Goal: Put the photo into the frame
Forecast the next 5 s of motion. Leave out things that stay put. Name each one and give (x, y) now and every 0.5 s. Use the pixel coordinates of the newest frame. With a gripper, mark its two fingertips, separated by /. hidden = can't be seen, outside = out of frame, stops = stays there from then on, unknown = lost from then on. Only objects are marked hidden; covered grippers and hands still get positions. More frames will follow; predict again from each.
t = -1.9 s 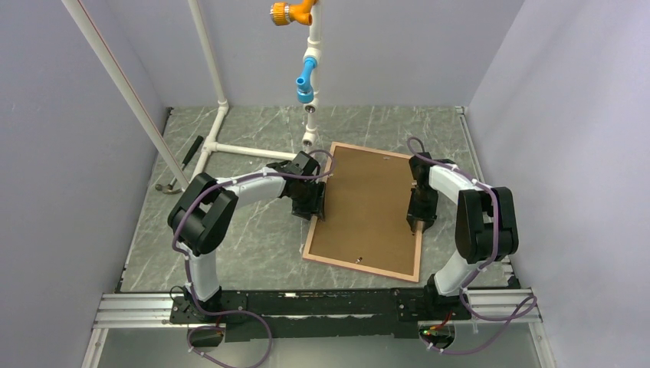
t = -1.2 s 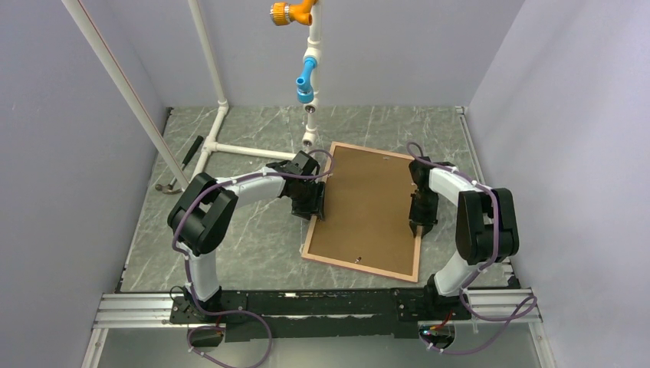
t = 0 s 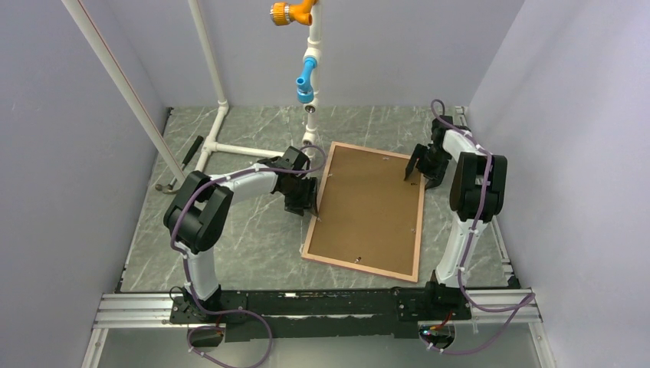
robot's right gripper: (406, 180)/(423, 189) (416, 183)/(424, 187) (418, 184)/(424, 186) (409, 181)/(430, 187) (390, 177)/(417, 186) (333, 170)/(346, 177) (319, 174)/(326, 181) (319, 174)/(327, 180) (323, 172)/(332, 177) (321, 171)/(327, 176) (334, 168)/(353, 178)

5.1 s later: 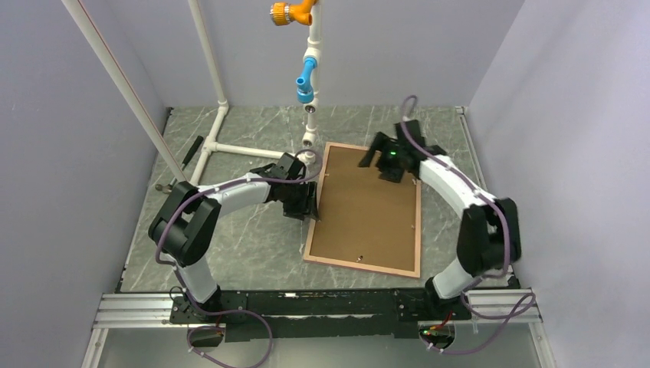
pink picture frame with photo: (368, 207) (367, 207) (363, 210) (359, 211) (357, 211) (356, 211) (350, 210) (340, 208) (330, 207) stops
robot's left gripper: (305, 219)/(318, 219) (310, 225)/(314, 226) (312, 210)/(316, 212) (305, 201)/(329, 213) (284, 240)/(307, 239) (290, 228)/(298, 228) (279, 210)/(286, 211) (264, 214)/(286, 214) (255, 218)/(278, 217) (251, 214)/(274, 213) (261, 205)/(275, 203)
robot's right gripper: (361, 166)/(380, 177) (410, 198)/(428, 213) (397, 224)/(414, 240) (362, 241)/(382, 260) (343, 207)/(366, 220) (392, 186)/(417, 200) (414, 195)/(437, 212) (401, 212)/(415, 222) (399, 224)/(401, 224) stops

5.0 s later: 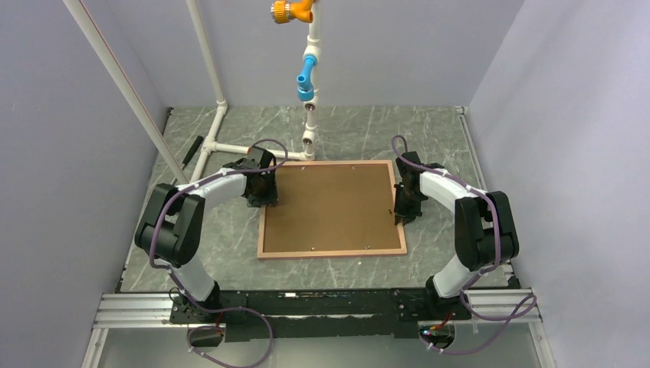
pink picture frame with photo: (330, 207) (330, 207) (330, 207) (330, 207) (330, 208) (328, 209) (325, 209) (323, 208) (322, 208) (319, 208) (310, 203)
robot's left gripper: (262, 205)/(274, 204) (262, 205)/(268, 204) (263, 205)/(268, 204) (263, 205)/(268, 204) (253, 209)/(278, 208) (285, 206)/(310, 220) (291, 212)/(313, 231) (312, 227)/(329, 252) (321, 234)/(335, 261) (324, 232)/(338, 259) (330, 236)/(340, 266)
robot's right gripper: (399, 225)/(401, 225) (398, 223)/(400, 223) (380, 210)/(400, 217) (397, 212)/(399, 212) (396, 212)/(398, 212) (392, 213)/(400, 215) (387, 235)/(401, 239) (390, 240)/(392, 240) (380, 249)/(394, 252) (385, 256)/(387, 257) (379, 238)/(381, 239)

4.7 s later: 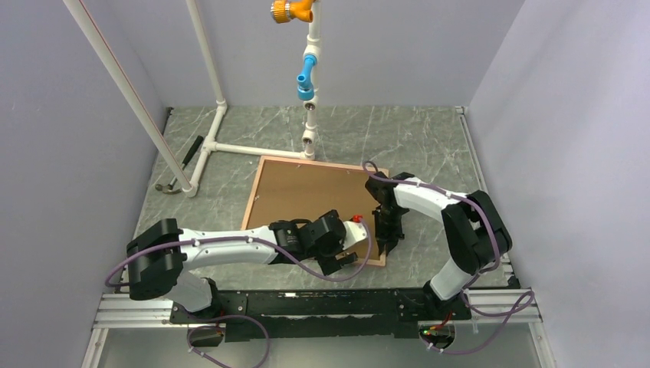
pink picture frame with photo: (318, 208) (303, 197) (296, 195) (286, 193) (286, 189) (287, 187) (287, 187) (289, 187) (292, 190) (291, 193) (285, 188)
robot's left gripper: (326, 233)/(339, 261) (327, 229)/(338, 258) (315, 221)/(317, 227) (307, 213)/(309, 219) (297, 205)/(302, 212) (289, 206)/(294, 214) (283, 208)/(288, 216) (289, 206)/(294, 215) (294, 206)/(300, 215) (291, 201)/(297, 212) (294, 181)/(321, 213)
robot's right gripper: (383, 253)/(384, 253) (377, 227)/(379, 227) (372, 218)/(373, 219) (362, 186)/(389, 189) (374, 173)/(396, 149) (359, 188)/(365, 145) (329, 189)/(326, 163) (337, 208)/(332, 161) (325, 213)/(316, 174) (318, 201)/(315, 192) (320, 199)/(318, 190)

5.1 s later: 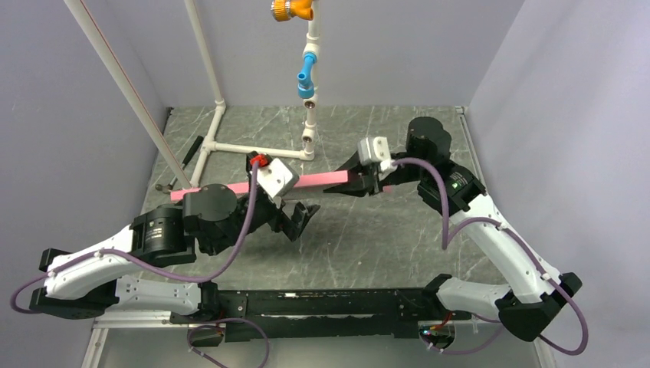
pink picture frame with photo: (283, 187) (283, 193) (285, 203) (286, 215) (286, 220) (291, 225) (292, 226) (292, 226) (297, 228) (304, 228) (307, 225)
robot's left gripper: (291, 173)/(320, 204) (297, 165)/(329, 193) (289, 160)/(321, 178) (283, 175)/(314, 189) (276, 198)/(305, 207) (269, 218)/(297, 224) (253, 249)/(282, 247) (248, 273)/(276, 263) (251, 276)/(279, 267) (265, 270)/(293, 263) (267, 266)/(296, 261)
robot's right gripper: (324, 189)/(322, 180) (338, 167)/(337, 159) (340, 178)/(340, 175) (341, 183)/(343, 184) (346, 198)/(352, 198) (356, 199)/(372, 197) (349, 169)/(371, 165) (335, 178)/(356, 176) (336, 202)/(356, 198) (350, 213)/(373, 209) (353, 218)/(379, 215)

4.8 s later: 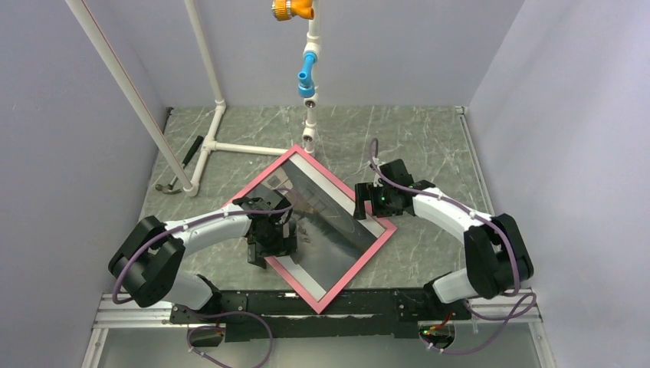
pink picture frame with photo: (308, 225) (307, 225) (300, 218) (300, 217) (300, 217) (300, 217) (301, 223) (302, 228) (331, 222) (337, 222) (346, 222)
robot's left gripper: (267, 266)/(296, 261) (268, 265)/(295, 257) (269, 263)/(289, 256) (271, 262)/(299, 257) (255, 228)/(285, 225) (223, 197)/(251, 190) (223, 199)/(246, 192) (238, 211)/(259, 206) (266, 216)/(290, 214) (266, 223)/(291, 219) (266, 229)/(289, 225)
robot's right gripper: (354, 218)/(379, 215) (349, 218)/(374, 216) (331, 203)/(354, 197) (338, 197)/(363, 191) (356, 197)/(383, 198) (353, 239)/(373, 243) (353, 235)/(357, 236) (370, 224)/(376, 225) (393, 207)/(412, 207) (390, 202)/(410, 203) (401, 206)/(402, 207)

